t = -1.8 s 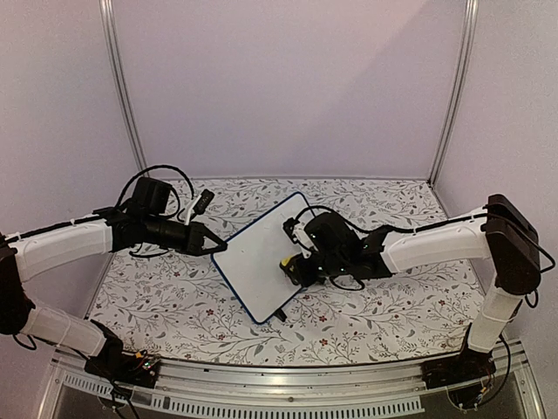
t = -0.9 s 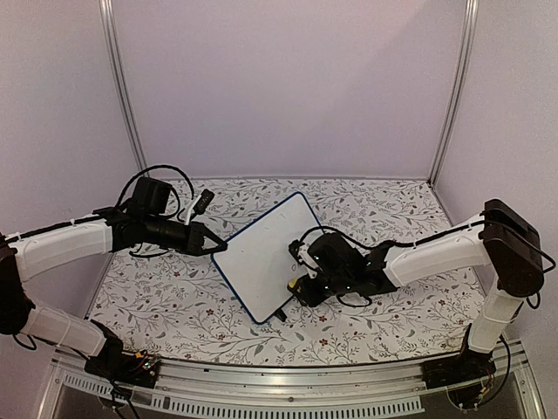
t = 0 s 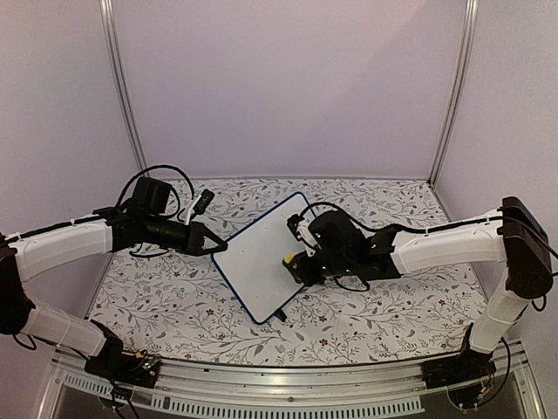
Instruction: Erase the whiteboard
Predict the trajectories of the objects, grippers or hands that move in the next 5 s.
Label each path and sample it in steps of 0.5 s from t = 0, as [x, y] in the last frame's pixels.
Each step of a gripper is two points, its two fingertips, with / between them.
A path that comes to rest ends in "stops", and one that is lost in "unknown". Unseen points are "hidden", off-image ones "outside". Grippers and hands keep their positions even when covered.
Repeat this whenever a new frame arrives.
yellow and black eraser: [292, 267] [294, 276] [298, 286] [300, 285] [291, 260] [294, 266] [300, 272] [306, 278] [307, 276] [306, 272] [305, 268]
robot's right gripper: [290, 266]/[297, 263] [290, 275]/[297, 271] [294, 289]/[301, 285] [296, 282]/[303, 278] [289, 259]/[296, 256] [295, 267]/[301, 264] [302, 278]/[309, 275] [308, 283]/[315, 279] [300, 255]/[307, 252] [299, 258]/[306, 255] [301, 267]/[308, 264]

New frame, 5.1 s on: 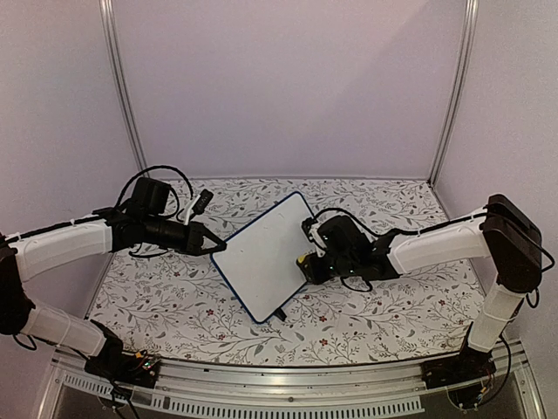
yellow and black eraser: [305, 267] [311, 281] [309, 259] [306, 256] [311, 264] [317, 273] [311, 250] [313, 253] [316, 264] [316, 266] [309, 251]
robot's right gripper: [302, 269]/[308, 266] [309, 282]/[316, 279] [308, 261]/[315, 258] [304, 255]/[311, 252] [311, 268]/[318, 265] [316, 271]/[322, 269] [306, 238]/[312, 236] [310, 253]/[317, 250] [314, 266]/[320, 263] [316, 266]/[323, 263] [306, 251]/[313, 249]

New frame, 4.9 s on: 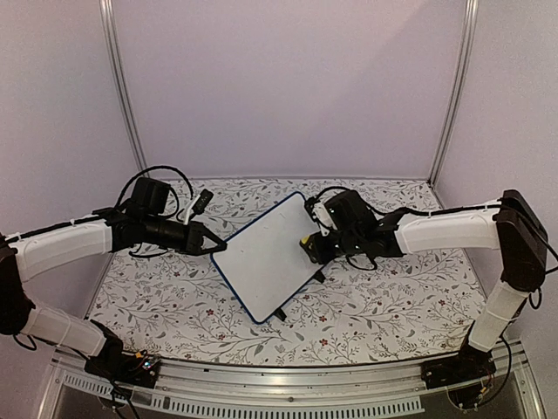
yellow and black eraser: [309, 249] [311, 261] [314, 263] [314, 254] [315, 251] [320, 261] [326, 259] [323, 247] [325, 253] [326, 252] [314, 262]
robot's right gripper: [307, 247]/[314, 244] [307, 259]/[313, 256] [315, 272]/[321, 269] [312, 238]/[319, 235] [313, 252]/[319, 250] [319, 262]/[325, 260] [327, 265]/[333, 263] [319, 234]/[325, 232] [328, 265]/[334, 263] [325, 254]/[331, 252] [310, 263]/[317, 260]

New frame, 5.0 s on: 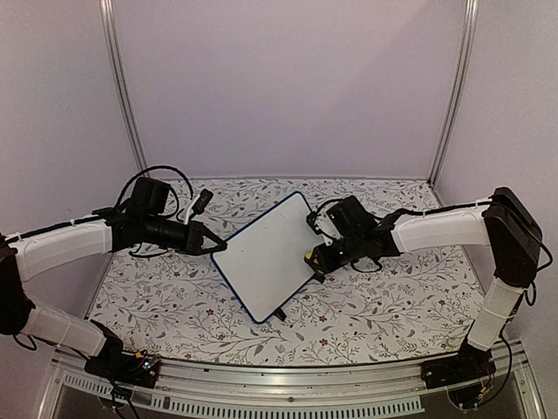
yellow and black eraser: [313, 263] [323, 271] [360, 256] [370, 257] [366, 258] [351, 254] [342, 244] [337, 243] [336, 246] [333, 248] [334, 262]
robot's right gripper: [310, 264]/[316, 261] [322, 270]/[328, 267] [362, 251]/[369, 250] [369, 253]/[379, 254] [359, 255]/[377, 257] [344, 248]/[363, 253] [336, 237]/[355, 244] [328, 239]/[349, 245] [326, 240]/[346, 249] [328, 246]/[346, 253] [343, 253]/[364, 258]

